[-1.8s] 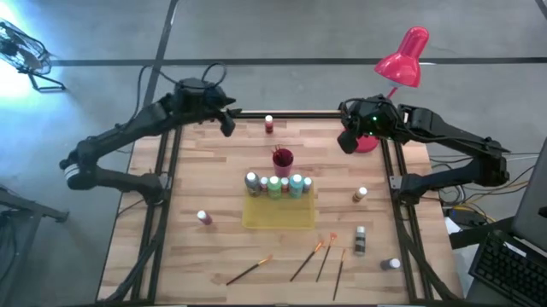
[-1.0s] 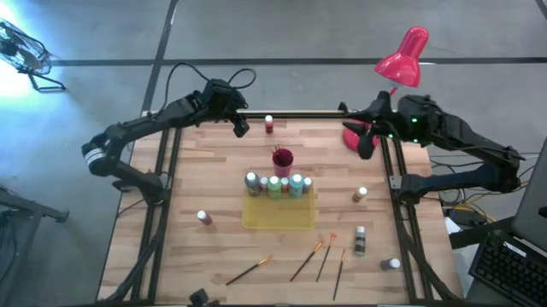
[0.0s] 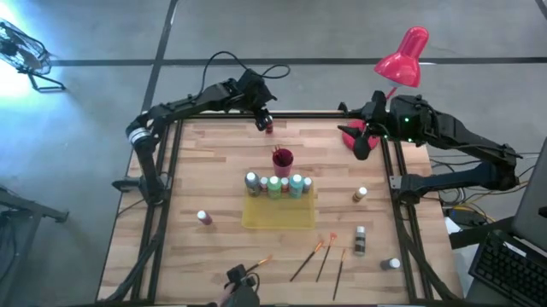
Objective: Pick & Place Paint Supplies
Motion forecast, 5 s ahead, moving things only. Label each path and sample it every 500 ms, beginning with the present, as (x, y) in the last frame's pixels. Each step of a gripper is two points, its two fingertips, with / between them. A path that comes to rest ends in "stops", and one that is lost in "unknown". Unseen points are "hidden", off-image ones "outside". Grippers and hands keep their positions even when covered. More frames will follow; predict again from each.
robot's left gripper: (265, 103)/(269, 112) (263, 107)/(268, 115) (263, 103)/(270, 109) (261, 108)/(271, 116) (262, 108)/(272, 116) (263, 112)/(273, 120) (264, 113)/(273, 121) (265, 114)/(273, 121) (267, 116)/(271, 119) (265, 117)/(269, 121) (263, 104)/(267, 108)
robot's right gripper: (338, 127)/(343, 116) (354, 120)/(361, 109) (358, 120)/(366, 107) (353, 123)/(363, 107) (350, 125)/(361, 107) stops

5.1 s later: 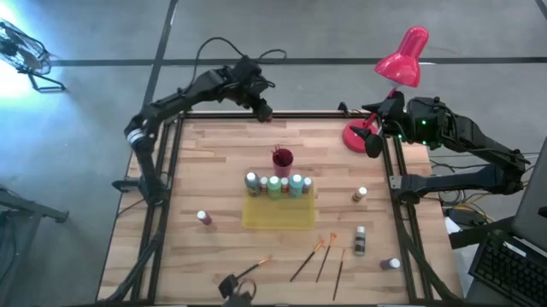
red paint bottle with white cap: (266, 114) (264, 122) (261, 182) hidden hidden hidden hidden hidden hidden (251, 196) (251, 196)
robot's left gripper: (263, 102)/(267, 107) (259, 111)/(261, 118) (261, 173)/(260, 182) (258, 190)/(259, 198) (254, 195)/(255, 202) (252, 191)/(254, 197) (253, 190)/(255, 196) (252, 188)/(255, 198) (241, 181)/(244, 192) (235, 177)/(238, 190) (219, 173)/(222, 186)

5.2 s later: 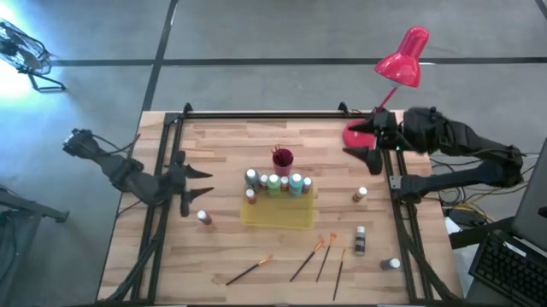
robot's left gripper: (212, 174)/(213, 186) (203, 170)/(204, 181) (204, 172)/(206, 183) (201, 163)/(205, 173) (200, 159)/(204, 168) (202, 163)/(207, 172) stops
robot's right gripper: (343, 149)/(348, 129) (340, 179)/(347, 162) (336, 197)/(343, 179) (338, 217)/(345, 199) (337, 234)/(348, 219) (335, 244)/(350, 238) (336, 255)/(348, 249) (338, 258)/(349, 252) (340, 255)/(348, 251) (341, 252)/(342, 252) (340, 249)/(340, 249)

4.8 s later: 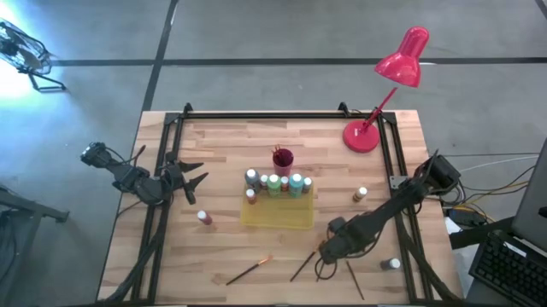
thin black paintbrush: (352, 275) (329, 255) (305, 217) (295, 185) (288, 155) (282, 152) (280, 155) stops
robot's right gripper: (342, 252)/(342, 252) (326, 230)/(326, 230) (302, 197)/(302, 197) (292, 160)/(292, 160) (293, 136)/(293, 136) (281, 137)/(281, 137) (277, 140)/(277, 140) (278, 146)/(278, 146) (279, 149)/(279, 149) (280, 149)/(282, 146) (287, 159)/(291, 150)

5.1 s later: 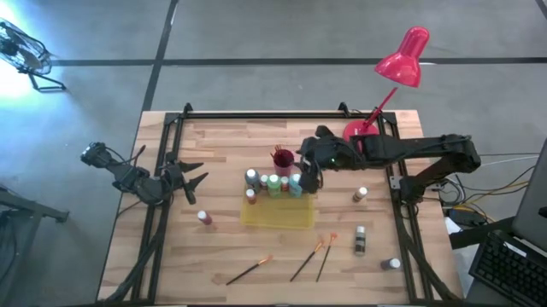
black paintbrush with orange bristles: (326, 258) (326, 258) (326, 258) (326, 258) (326, 258) (326, 258) (326, 258) (326, 260) (326, 256) (320, 224) (313, 185)
robot's right gripper: (292, 163)/(296, 153) (323, 186)/(328, 179) (328, 212)/(338, 208) (330, 229)/(344, 227) (324, 235)/(337, 235) (326, 238)/(337, 239) (328, 238)/(337, 239) (331, 239)/(333, 239) (333, 235)/(333, 235) (328, 200)/(328, 200) (319, 161)/(319, 161)

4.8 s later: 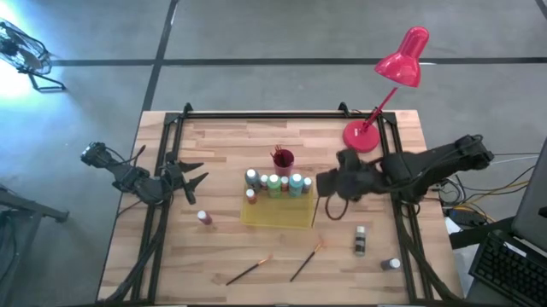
black paintbrush with orange bristles: (317, 204) (306, 158) (291, 146) (285, 147) (285, 151) (283, 156) stops
robot's right gripper: (324, 176)/(324, 176) (309, 142)/(309, 142) (292, 130)/(292, 130) (285, 132)/(285, 132) (286, 139)/(286, 139) (283, 146)/(283, 146) (280, 149)/(280, 149) (280, 150)/(283, 146) (279, 145)/(286, 135) (298, 150)/(304, 141) (333, 160)/(337, 155)

